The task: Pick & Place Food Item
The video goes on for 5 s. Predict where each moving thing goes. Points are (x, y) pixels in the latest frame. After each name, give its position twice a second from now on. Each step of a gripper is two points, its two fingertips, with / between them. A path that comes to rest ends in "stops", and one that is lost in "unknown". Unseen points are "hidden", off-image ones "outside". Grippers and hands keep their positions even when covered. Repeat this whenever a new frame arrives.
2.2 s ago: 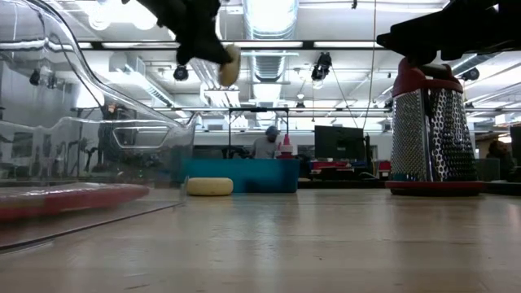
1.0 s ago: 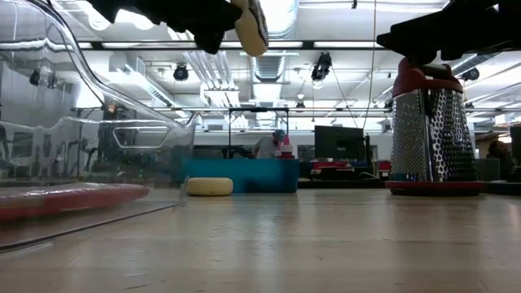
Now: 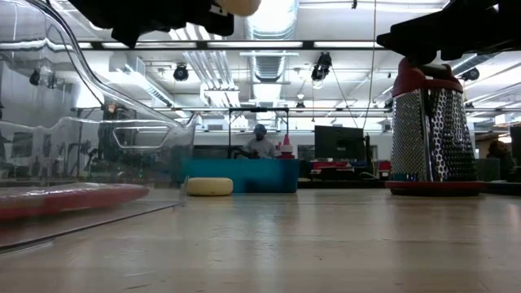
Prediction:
robot's left gripper: outside outside outside outside outside outside outside (211, 0)/outside (211, 0)/outside (211, 0)/outside outside
robot's right gripper: (389, 32)/(376, 41) (389, 32)/(376, 41) (406, 3)/(384, 24) outside outside/(282, 4) (277, 10)/(271, 28) (261, 3)/(252, 25) outside/(242, 5) outside outside outside

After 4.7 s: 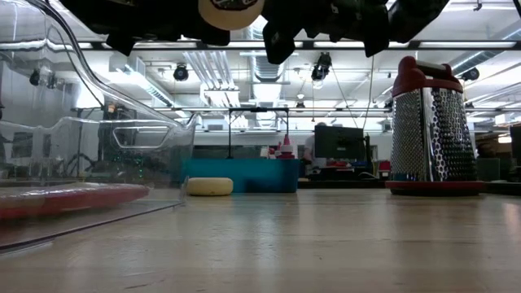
robot's left gripper: (211, 0)/outside outside outside outside outside outside outside outside outside outside outside

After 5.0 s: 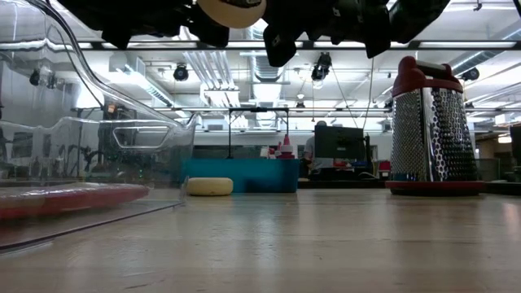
chocolate-frosted donut: (231, 0) (230, 1) (229, 2) (231, 1) (249, 6) (307, 40) (380, 67) (434, 42) (505, 22) hidden hidden
robot's left gripper: outside (235, 1)/outside (237, 2)/outside (237, 3)/outside (232, 4)/outside outside outside stops
robot's right gripper: outside outside outside outside outside (319, 29)/(316, 35) (361, 45)/(361, 51) (379, 33)/(379, 38) outside outside outside

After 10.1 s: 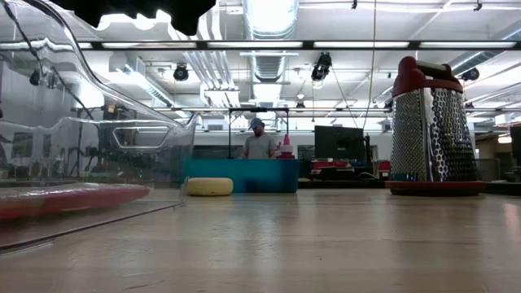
robot's right gripper: outside outside (450, 66)/(440, 66) (370, 127)/(368, 112) (307, 154)/(304, 138) (265, 154)/(262, 141) (237, 184)/(237, 167) (230, 187)/(227, 170) (233, 183)/(224, 165) (226, 192)/(217, 174) (227, 196)/(218, 178)

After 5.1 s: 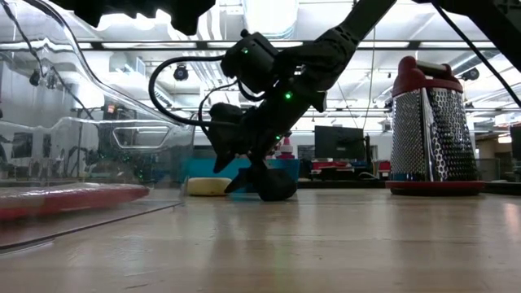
robot's right gripper: (227, 196)/(218, 178) (227, 195)/(219, 181) (226, 193)/(221, 184) (225, 191)/(222, 185) (226, 183)/(223, 177) (231, 166)/(229, 160) (238, 134)/(236, 130) (230, 161)/(226, 149) (235, 186)/(229, 169) (235, 191)/(227, 176) (232, 191)/(226, 177)

